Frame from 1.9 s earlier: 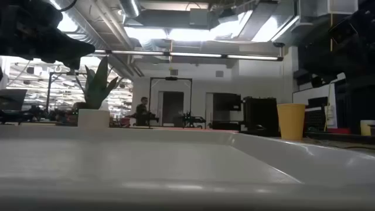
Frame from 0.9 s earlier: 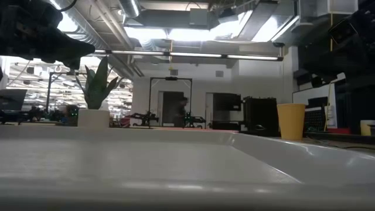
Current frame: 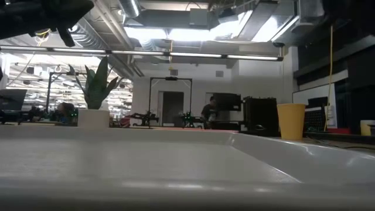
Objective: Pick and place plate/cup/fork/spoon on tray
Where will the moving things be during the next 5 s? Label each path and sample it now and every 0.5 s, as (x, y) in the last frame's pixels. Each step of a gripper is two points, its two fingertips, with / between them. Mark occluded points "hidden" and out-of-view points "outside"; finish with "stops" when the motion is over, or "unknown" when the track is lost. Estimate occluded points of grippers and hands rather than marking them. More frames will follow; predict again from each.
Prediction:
yellow cup: (291, 121) (291, 121) (291, 121) (291, 121) (291, 121) (291, 121) (292, 120) (284, 102) (240, 30) (220, 51) (206, 95)
robot's left gripper: (93, 3)/(93, 3) (101, 12)/(101, 12) (101, 12)/(101, 12) (102, 15)/(102, 15) (103, 18)/(103, 18) stops
robot's right gripper: outside (285, 14)/(290, 12) (270, 56)/(273, 55) (276, 85)/(280, 86) (284, 101)/(287, 101) (279, 100)/(283, 100) (288, 111)/(290, 111) (272, 100)/(272, 100) outside (220, 50)/(220, 50) (203, 86)/(203, 86)

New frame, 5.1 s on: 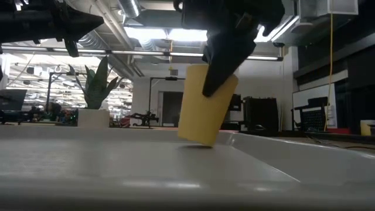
yellow cup: (206, 104) (206, 105) (207, 105) (206, 105) (201, 106) (193, 108) stops
robot's right gripper: (204, 92)/(204, 92) (215, 98)/(213, 99) (216, 98)/(214, 99) (210, 98)/(209, 98) (202, 79)/(200, 83) (194, 11)/(192, 27) (202, 38)/(207, 46) (231, 64)/(235, 60) (250, 101)/(249, 96) (236, 126)/(231, 121) (223, 132)/(219, 126)

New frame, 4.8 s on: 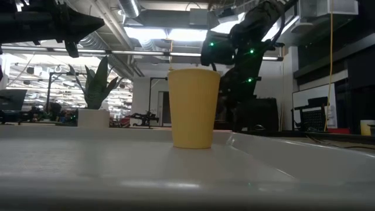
coral red plate: (196, 131) (196, 131) (195, 130) (195, 126) (186, 97) (163, 48) (137, 15) (88, 13) (44, 38) (41, 61) (50, 72)
robot's left gripper: (104, 22)/(104, 22) (104, 22)/(104, 22) (104, 22)/(104, 22) (104, 22)/(104, 22) (104, 22)/(104, 22) (104, 22)/(104, 22) (101, 10)/(101, 10) outside (88, 2)/(88, 2) stops
robot's right gripper: (230, 131)/(226, 125) (221, 132)/(218, 126) (217, 133)/(215, 128) (215, 129)/(214, 128) (201, 90)/(201, 90) (190, 13)/(190, 13) outside outside outside outside (90, 35)/(90, 35)

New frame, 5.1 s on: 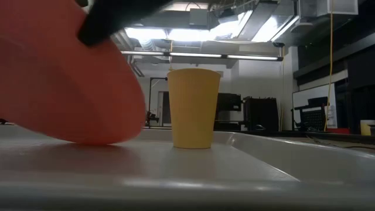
coral red plate: (52, 74) (54, 77) (62, 86) (48, 137) (50, 142) stops
robot's right gripper: (94, 43)/(94, 43) (94, 52)/(95, 52) (108, 63)/(109, 62) (99, 56)/(99, 55) (97, 55)/(98, 54) (98, 56)/(102, 57) (141, 85)/(147, 89) (177, 128)/(183, 127) (170, 134)/(173, 133) (162, 133)/(166, 133) (131, 92)/(140, 95)

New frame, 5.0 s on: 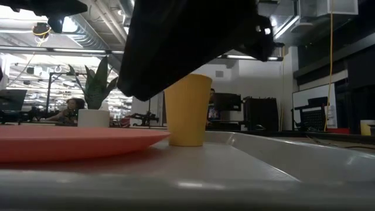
robot's left gripper: (87, 8)/(87, 8) (87, 8)/(87, 8) (87, 10)/(87, 10) (87, 10)/(87, 10) (84, 5)/(84, 5) (86, 8)/(86, 8) (86, 8)/(86, 8) (88, 11)/(88, 11) (93, 18)/(93, 18) (98, 7)/(98, 7) outside
robot's right gripper: (131, 92)/(140, 95) (108, 125)/(118, 127) (152, 138)/(159, 138) (64, 19)/(74, 26) outside outside (241, 36)/(242, 36) (257, 62)/(257, 63) (308, 15)/(301, 17) (318, 46)/(312, 48) (314, 46)/(309, 48)

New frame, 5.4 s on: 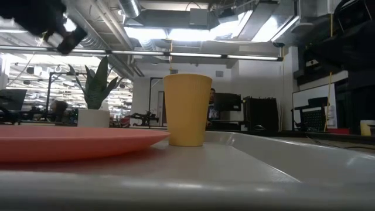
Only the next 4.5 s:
coral red plate: (52, 144) (52, 144) (52, 144) (46, 145) (33, 146) (23, 144) (17, 141) stops
robot's left gripper: (67, 28)/(67, 28) (61, 114)/(61, 114) (59, 128)/(59, 128) (45, 143)/(45, 143) (5, 154)/(5, 154) outside outside outside outside outside
robot's right gripper: (309, 48)/(304, 50) (308, 58)/(303, 60) (308, 58)/(304, 60) (309, 64)/(304, 66) (309, 64)/(304, 66) (309, 64)/(305, 66) (309, 65)/(305, 67) (309, 67)/(305, 69) (309, 67)/(305, 69) (308, 61)/(304, 63)

